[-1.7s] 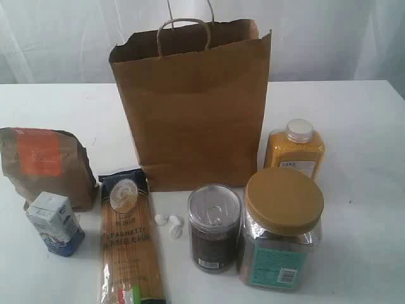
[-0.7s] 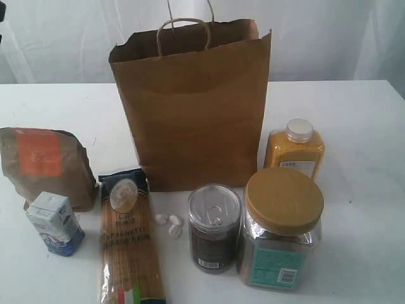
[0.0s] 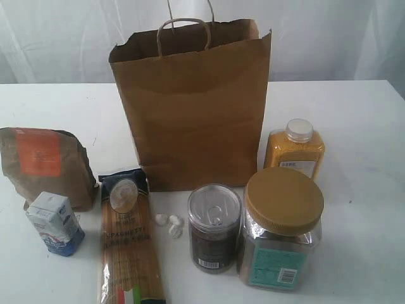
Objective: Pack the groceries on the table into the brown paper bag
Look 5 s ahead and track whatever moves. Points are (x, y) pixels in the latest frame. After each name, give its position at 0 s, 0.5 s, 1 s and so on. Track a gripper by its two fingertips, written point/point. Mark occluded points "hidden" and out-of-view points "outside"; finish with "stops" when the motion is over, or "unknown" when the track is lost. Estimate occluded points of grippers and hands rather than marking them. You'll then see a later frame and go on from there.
robot's right gripper: outside outside outside outside outside outside (359, 154)/(375, 120) (328, 162)/(331, 117) (312, 162)/(320, 118) (304, 134)/(312, 90) (304, 162)/(305, 121)

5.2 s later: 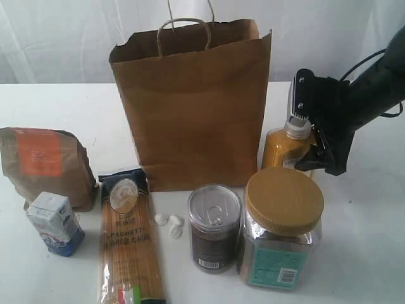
yellow grain bottle with white cap: (292, 156) (286, 156) (292, 161) (321, 160) (352, 71) (377, 0) (271, 0) (264, 0) (255, 8) (246, 24) (236, 42)
brown paper bag with handles: (194, 106) (194, 106) (194, 106) (194, 106) (194, 106) (194, 106) (195, 106) (197, 107) (201, 107) stops
robot's right gripper: (300, 166)/(301, 127) (298, 167)/(298, 137) (302, 173)/(308, 149) (324, 162)/(340, 144) (338, 126)/(360, 113) outside outside outside outside outside (229, 10)/(250, 11)

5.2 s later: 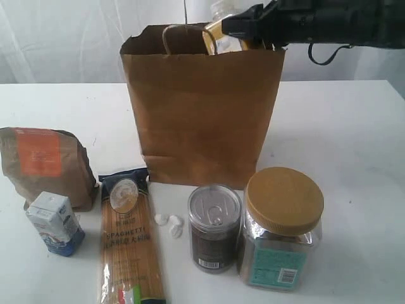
yellow grain bottle with white cap: (232, 48) (231, 85) hidden hidden hidden hidden hidden hidden hidden hidden hidden
dark can with silver pull-tab lid: (215, 228) (215, 228) (215, 228) (215, 228) (215, 228) (215, 228) (215, 228) (207, 214) (167, 141) (128, 69) (132, 37)
robot's right gripper: (224, 24)/(243, 21) (221, 39)/(240, 32) (228, 11)/(250, 2) (295, 22)/(305, 16) (306, 95)/(306, 95) (204, 176)/(205, 172) (191, 236)/(199, 184) (208, 240)/(215, 191) (209, 240)/(220, 197) (124, 156)/(156, 116) outside

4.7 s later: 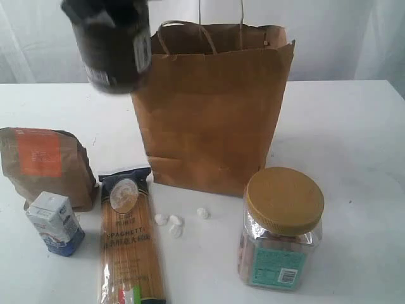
dark can with silver pull-tab lid: (112, 41) (145, 34) (171, 29) hidden hidden hidden hidden hidden hidden hidden hidden
robot's right gripper: (73, 22)/outside outside (138, 14)/outside (139, 41)/(178, 22) (146, 53)/(182, 31) (148, 59)/(184, 37) (144, 55)/(185, 30) (145, 42)/(188, 16) (163, 13)/outside (246, 70)/(249, 68) (302, 138)/(302, 138)

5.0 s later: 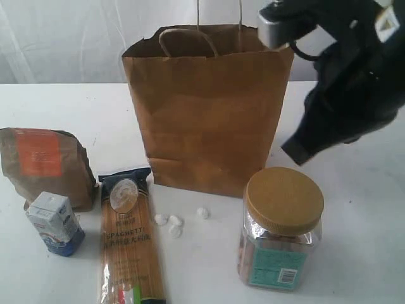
clear almond jar with gold lid: (280, 229) (280, 229) (280, 207) (280, 201) stops
robot's right gripper: (302, 138)/(302, 138) (299, 302)/(299, 302) (312, 226)/(312, 226) (312, 252)/(313, 252) (291, 231)/(353, 210) (292, 259)/(344, 218) (305, 264)/(358, 223) (311, 259)/(365, 224) (310, 258)/(366, 225) (308, 263)/(367, 237) (284, 238)/(343, 205)

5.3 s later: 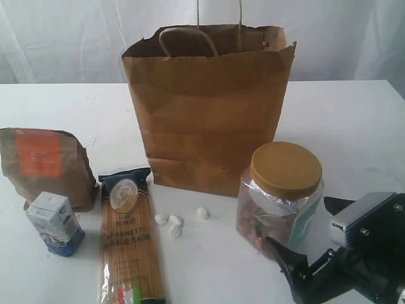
clear almond jar with gold lid: (280, 201) (276, 202) (275, 203) (275, 203) (276, 202) (273, 203) (271, 208) (281, 205) (275, 167) (227, 80) (180, 0)
robot's right gripper: (272, 240)/(328, 202) (269, 242)/(322, 207) (255, 236)/(304, 200) (254, 233)/(303, 199) (248, 216)/(298, 191) (247, 219)/(291, 194) (246, 225)/(290, 202) (256, 219)/(303, 200) (245, 173)/(289, 159) (209, 57)/(262, 43) outside

